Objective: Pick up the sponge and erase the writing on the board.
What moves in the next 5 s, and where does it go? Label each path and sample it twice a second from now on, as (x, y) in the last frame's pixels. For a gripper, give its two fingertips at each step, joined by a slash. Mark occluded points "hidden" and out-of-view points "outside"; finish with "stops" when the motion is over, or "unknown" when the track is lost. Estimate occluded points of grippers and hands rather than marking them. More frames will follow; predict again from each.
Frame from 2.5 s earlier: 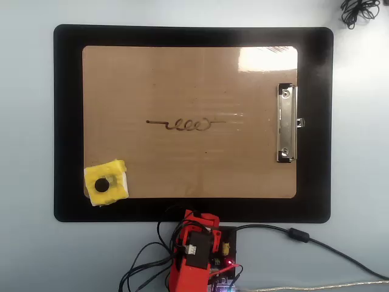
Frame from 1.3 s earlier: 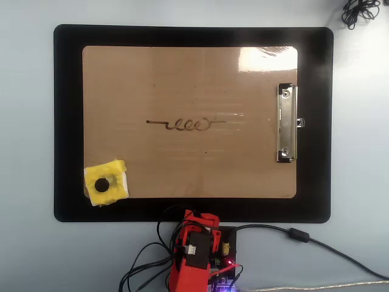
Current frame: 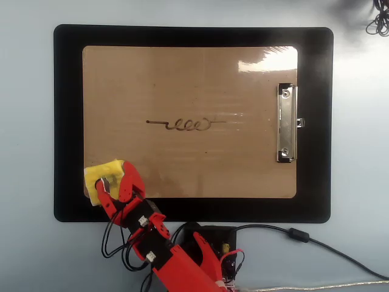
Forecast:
yellow sponge with black knob: (106, 182) (106, 182) (106, 181) (106, 182) (106, 182) (115, 173) (173, 139) (205, 115) (232, 126) (209, 129) (204, 128)
red robot gripper: (100, 180)/(125, 162) (85, 181)/(107, 162) (93, 189)/(113, 168) (89, 189)/(106, 170) (94, 188)/(106, 173) (103, 177)/(115, 163) (160, 139)/(176, 133) (194, 111)/(212, 109) (221, 120)/(239, 122) (199, 124)/(217, 124) (194, 122)/(211, 121)

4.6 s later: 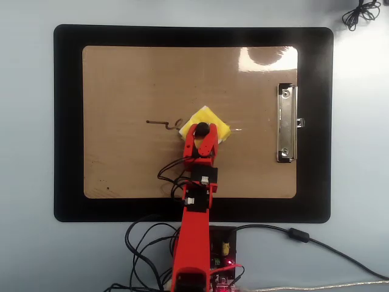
yellow sponge with black knob: (205, 130) (203, 127) (207, 128) (218, 134) (227, 113) (232, 116) (229, 118) (212, 117) (198, 120) (191, 130) (185, 137)
red robot gripper: (194, 125)/(212, 124) (193, 122)/(211, 120) (197, 121)/(215, 121) (209, 127)/(226, 128) (218, 105)/(236, 107) (227, 105)/(243, 108) (226, 104)/(239, 106) (208, 101)/(220, 102) (193, 105)/(205, 105) (186, 115)/(198, 115) (179, 123)/(191, 122)

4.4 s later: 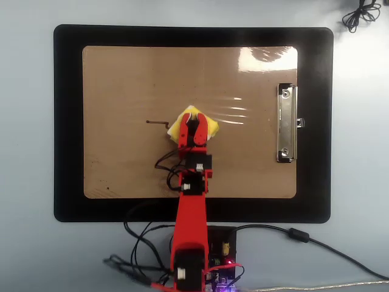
yellow sponge with black knob: (193, 129) (186, 136) (179, 143) (165, 126) (152, 118) (158, 122) (178, 129) (202, 131) (196, 131) (205, 139) (156, 155)
red robot gripper: (187, 114)/(200, 114) (180, 121)/(192, 121) (173, 129)/(185, 128) (158, 112)/(170, 110) (143, 105)/(155, 102) (150, 108)/(162, 106) (171, 116)/(183, 114) (198, 117)/(210, 117) (190, 117)/(203, 116) (199, 125)/(212, 125) (145, 143)/(157, 139)

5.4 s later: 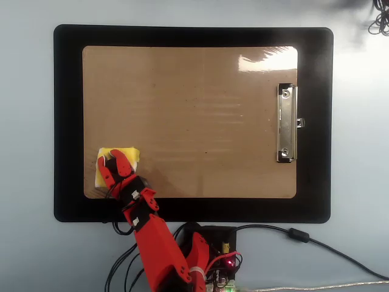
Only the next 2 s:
yellow sponge with black knob: (117, 168) (105, 175) stops
red robot gripper: (101, 158)/(113, 150) (86, 165)/(97, 158) (80, 167)/(101, 154) (129, 160)/(159, 152) (185, 214)/(201, 212)

